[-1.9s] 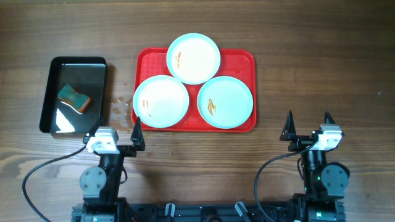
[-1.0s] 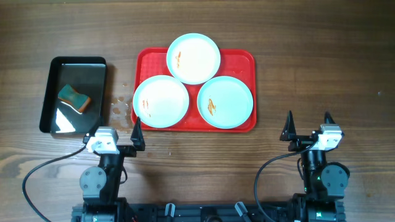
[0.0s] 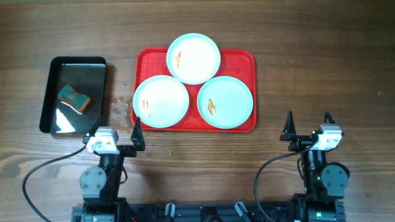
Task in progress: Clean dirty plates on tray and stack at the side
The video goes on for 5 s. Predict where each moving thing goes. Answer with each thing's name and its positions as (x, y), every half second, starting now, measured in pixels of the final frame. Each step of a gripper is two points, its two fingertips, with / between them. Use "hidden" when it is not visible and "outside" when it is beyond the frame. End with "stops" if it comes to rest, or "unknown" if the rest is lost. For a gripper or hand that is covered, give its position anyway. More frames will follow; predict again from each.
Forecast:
robot's left gripper: (104, 117)/(137, 117) (104, 117)/(137, 117) (104, 117)/(137, 117) (104, 117)/(137, 117) (113, 114)/(145, 118) (111, 96)/(142, 96) (73, 78)/(96, 55) (71, 101)/(84, 86) (76, 100)/(80, 94) (83, 107)/(88, 101) (75, 107)/(90, 84)

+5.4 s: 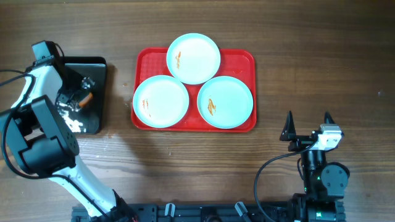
green and orange sponge: (79, 97) (80, 97) (82, 99) (83, 99) (84, 99) (83, 96) (78, 89) (74, 83) (95, 83) (134, 89) (149, 94)
robot's left gripper: (75, 91)/(76, 91) (65, 96)/(73, 83) (72, 106)/(86, 81) (90, 100)/(90, 100) (74, 107)/(89, 85) (76, 81)/(76, 81) (75, 88)/(75, 88) (74, 75)/(74, 75) (52, 52)/(52, 52) (111, 69)/(111, 69) (163, 91)/(163, 91)
robot's right gripper: (290, 112)/(325, 112) (290, 112)/(325, 112) (290, 112)/(325, 112) (290, 112)/(325, 112) (290, 112)/(325, 112) (290, 112)/(325, 112) (290, 112)/(325, 112) (290, 112)/(325, 112) (290, 112)/(325, 112) (290, 112)/(325, 112) (289, 112)/(298, 108)

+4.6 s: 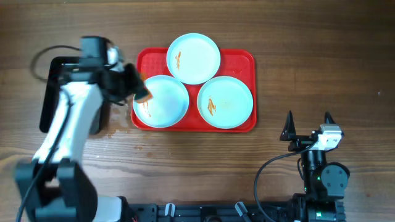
green and orange sponge: (142, 90) (150, 95) (157, 100) (156, 101) (156, 102) (156, 104) (160, 106) (160, 106) (157, 105) (155, 104) (153, 107)
robot's left gripper: (140, 82)/(140, 82) (161, 91)/(161, 91) (158, 93)/(159, 93) (158, 96)/(158, 95) (158, 96)/(158, 96) (157, 99)/(157, 99) (162, 101)/(162, 101) (154, 101)/(154, 101) (167, 96)/(167, 96) (150, 101)/(150, 101) (148, 101)/(155, 99)
robot's right gripper: (290, 112)/(325, 112) (296, 116)/(301, 104) (228, 26)/(243, 24) (183, 84)/(194, 82) (184, 89)/(192, 88) (184, 96)/(186, 95) (186, 100)/(187, 100) (191, 101)/(191, 101) stops

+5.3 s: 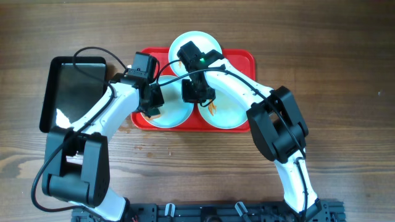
green and orange sponge: (152, 109) (158, 107) (159, 107) (157, 105) (156, 103) (162, 106) (162, 108) (143, 102) (124, 91) (127, 88) (135, 86)
robot's left gripper: (146, 104)/(157, 101) (157, 102)/(157, 102) (155, 104)/(155, 104) (161, 91)/(161, 91) (151, 101)/(151, 101) (159, 97)/(159, 97) (161, 109)/(161, 109) (141, 97)/(141, 97) (123, 84)/(123, 84) (125, 84)/(125, 84) (141, 81)/(141, 81)
robot's right gripper: (193, 101)/(193, 101) (193, 101)/(193, 101) (193, 101)/(193, 101) (193, 101)/(193, 101) (193, 101)/(193, 101) (193, 101)/(193, 101) (193, 101)/(193, 101) (192, 101)/(192, 101) (191, 97)/(191, 97) (202, 72)/(202, 72) (224, 58)/(225, 58)

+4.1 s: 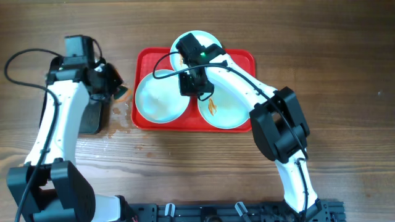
green and orange sponge: (120, 89) (128, 87) (136, 86) (143, 84) stops
light blue plate: (162, 96) hidden hidden hidden hidden (252, 44) (288, 60) (304, 66) stops
light blue plate: (197, 56) (197, 56) (197, 56) (197, 56) (197, 56) (197, 56) (197, 56) (197, 56) (197, 56) (194, 57) (188, 62)
robot's left gripper: (117, 86)/(117, 86) (130, 84)/(130, 84) (141, 81)/(141, 81) (141, 81)/(141, 81) (141, 81)/(141, 81) (138, 81)/(138, 81) stops
robot's right gripper: (189, 94)/(189, 94) (209, 67)/(210, 67) (218, 58)/(218, 58) (208, 57)/(209, 57) (202, 66)/(202, 66) (256, 55)/(256, 55) (332, 82)/(333, 83) (277, 55)/(288, 66) (207, 56)/(231, 59) (211, 54)/(226, 56) (211, 63)/(217, 64)

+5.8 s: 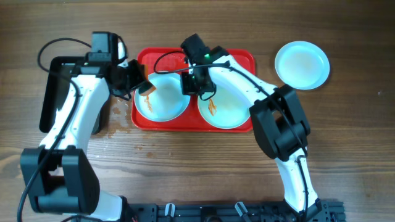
green and orange sponge: (146, 83) (161, 92) (162, 96) (153, 96) (156, 91) (157, 92) (145, 94) (146, 90) stops
light blue plate: (162, 96) (164, 91) (164, 90) (163, 90) (163, 90) (162, 91) (165, 88) (183, 65) (210, 31) (211, 32) (209, 35)
robot's left gripper: (143, 80)/(143, 80) (157, 91)/(157, 91) (166, 93)/(166, 93) (138, 91)/(138, 91) (158, 79)/(158, 79) (156, 89)/(157, 89) (128, 84)/(128, 84) (146, 85)/(146, 85) stops
robot's right gripper: (188, 93)/(188, 93) (190, 91)/(191, 91) (191, 92)/(191, 92) (188, 93)/(189, 93) (189, 93)/(189, 93) (189, 93)/(189, 93) (190, 93)/(190, 93) (217, 46)/(217, 46) (227, 30)/(227, 30) (224, 31)/(225, 30) (221, 38)/(221, 37)

